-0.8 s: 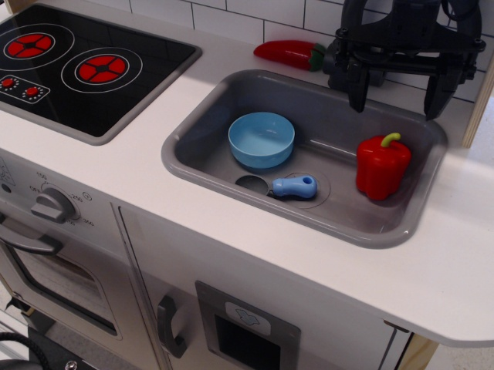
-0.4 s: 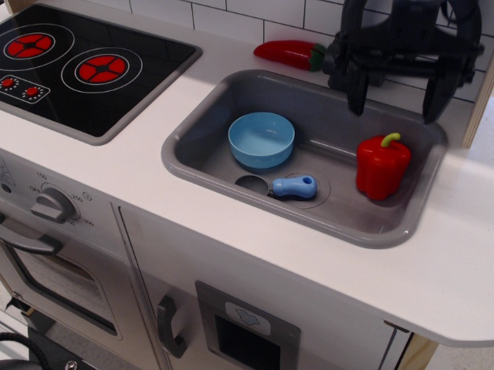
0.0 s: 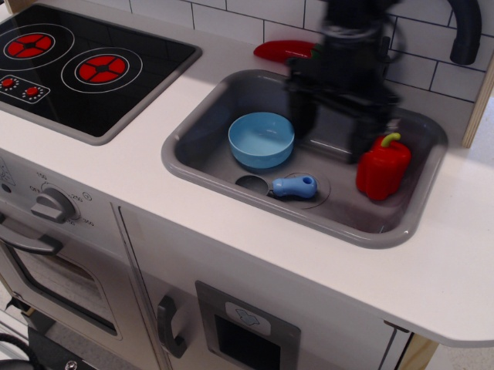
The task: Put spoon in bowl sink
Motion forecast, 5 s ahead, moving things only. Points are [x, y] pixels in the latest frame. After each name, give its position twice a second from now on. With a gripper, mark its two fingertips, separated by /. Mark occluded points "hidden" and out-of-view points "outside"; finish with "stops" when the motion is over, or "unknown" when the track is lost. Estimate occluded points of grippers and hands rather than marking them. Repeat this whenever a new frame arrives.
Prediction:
grey spoon with blue handle: [278, 187] [278, 187] [278, 188] [279, 190] [279, 193] [279, 183] [284, 146] [288, 110] [277, 104] [271, 105] [267, 133]
black robot gripper: [301, 137]/[354, 162] [294, 154]/[339, 180] [288, 170]/[324, 198] [282, 184]/[311, 213] [289, 190]/[302, 207] [290, 180]/[303, 196] [293, 140]/[309, 153] [295, 100]/[315, 110] [282, 93]/[304, 103] [276, 93]/[298, 103] [256, 106]/[296, 120]

